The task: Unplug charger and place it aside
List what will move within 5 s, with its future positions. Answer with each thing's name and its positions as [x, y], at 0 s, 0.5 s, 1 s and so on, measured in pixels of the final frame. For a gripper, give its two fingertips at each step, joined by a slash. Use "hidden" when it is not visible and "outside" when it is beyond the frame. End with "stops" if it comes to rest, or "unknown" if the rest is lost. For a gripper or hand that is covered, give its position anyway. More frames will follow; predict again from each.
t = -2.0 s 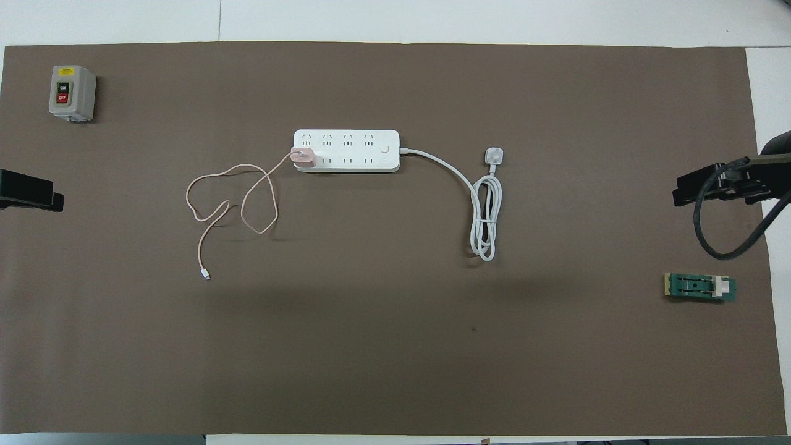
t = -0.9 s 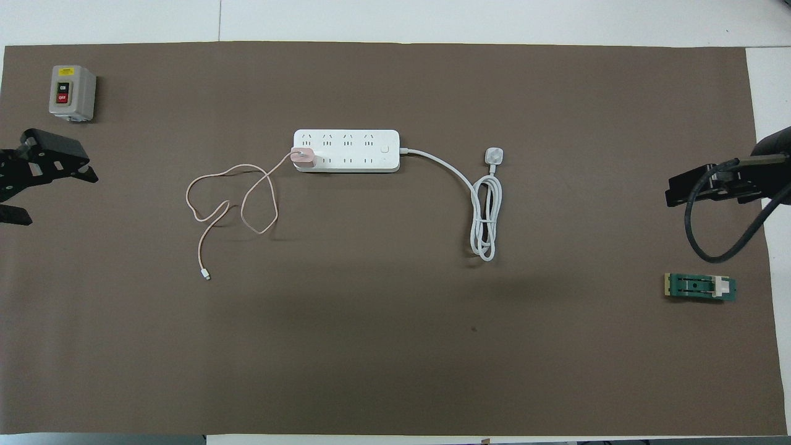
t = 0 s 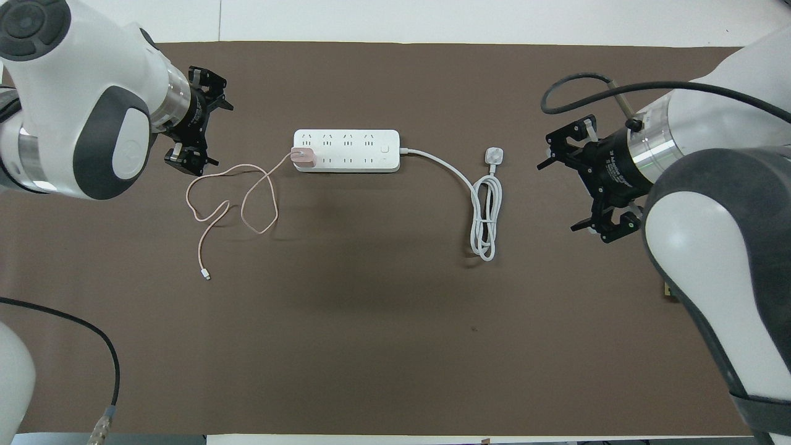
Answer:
robot's left gripper: [225, 109]/[211, 159] [265, 112]/[258, 158] [274, 116]/[272, 162] [273, 117]/[272, 162] [274, 117]/[273, 162] [286, 122]/[284, 167] [303, 137]/[300, 180] [304, 142]/[302, 183] [303, 141]/[301, 181] [304, 144]/[302, 175] [304, 154]/[303, 167]
robot's right gripper: [577, 223]/[545, 168] [496, 221]/[479, 168] [467, 219]/[456, 169] [446, 197]/[439, 150] [452, 182]/[442, 136] [441, 183]/[432, 137] [430, 182]/[422, 137] [401, 193]/[384, 149] [385, 186]/[370, 144] [391, 166]/[379, 126] [375, 169]/[366, 128]

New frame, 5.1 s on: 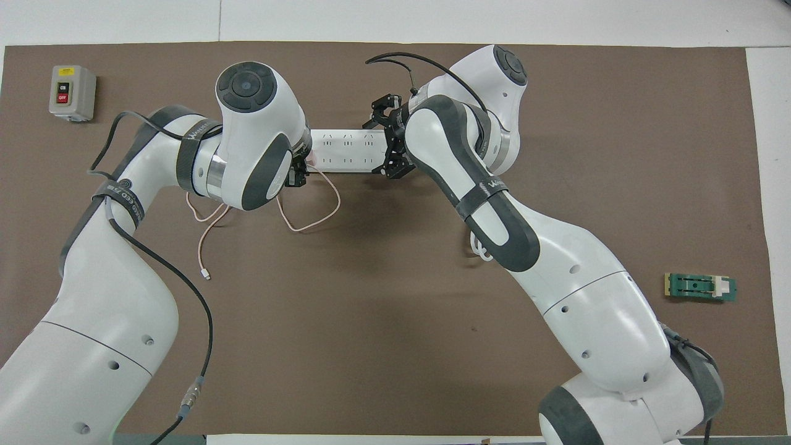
pink charger with cable: [303, 156] [303, 156] [303, 156] [303, 156] [303, 156] [303, 156] [303, 156] [303, 156] [302, 156] [295, 155] [267, 152]
robot's left gripper: [304, 154]/[303, 167] [304, 154]/[304, 168] [304, 156]/[304, 169] [304, 156]/[304, 169] [304, 156]/[303, 170] [304, 157]/[303, 170] [304, 157]/[303, 168] [304, 158]/[303, 165] [304, 159]/[304, 159] [288, 157]/[288, 158] [277, 156]/[277, 157]

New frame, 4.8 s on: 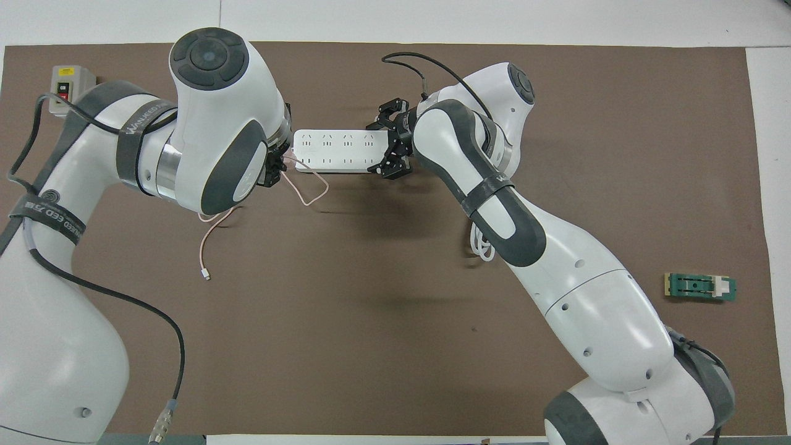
pink charger with cable: [284, 155] [240, 148] [150, 169] [175, 204] [162, 203] stops
robot's left gripper: [282, 158]/[282, 158] [256, 148]/[255, 149] [144, 168]/[143, 168] [154, 203]/[146, 203] [162, 192]/[118, 192] [91, 172]/[35, 177] [5, 164]/outside outside [33, 208]/outside [42, 211]/outside [75, 202]/[6, 208]
robot's right gripper: [371, 168]/[369, 131] [387, 166]/[379, 124] [491, 161]/[468, 116] [601, 168]/[553, 134] [636, 156]/[578, 141] [696, 173]/[626, 167] [739, 192]/[661, 191] [734, 200]/[659, 198] [746, 204]/[678, 204] [759, 204]/[692, 205] [762, 200]/[693, 202]

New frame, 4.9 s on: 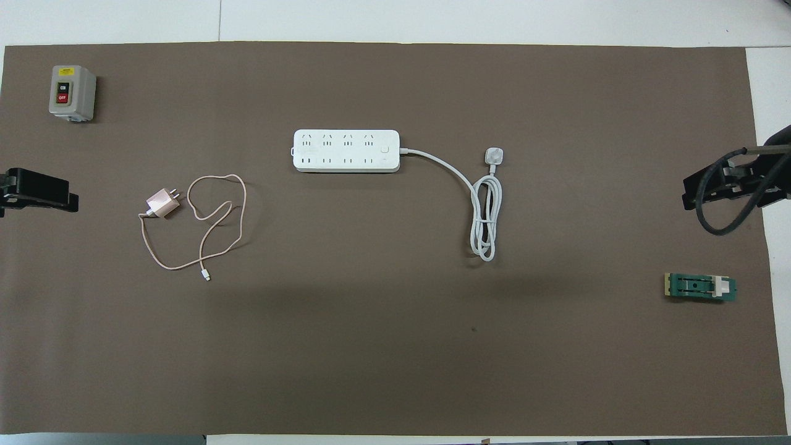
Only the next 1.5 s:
robot's left gripper: [69, 203]/outside [96, 195]/[29, 199] [93, 196]/[25, 200] [92, 202]/[24, 206]
robot's right gripper: [757, 199]/[689, 202] [781, 203]/[709, 205] stops

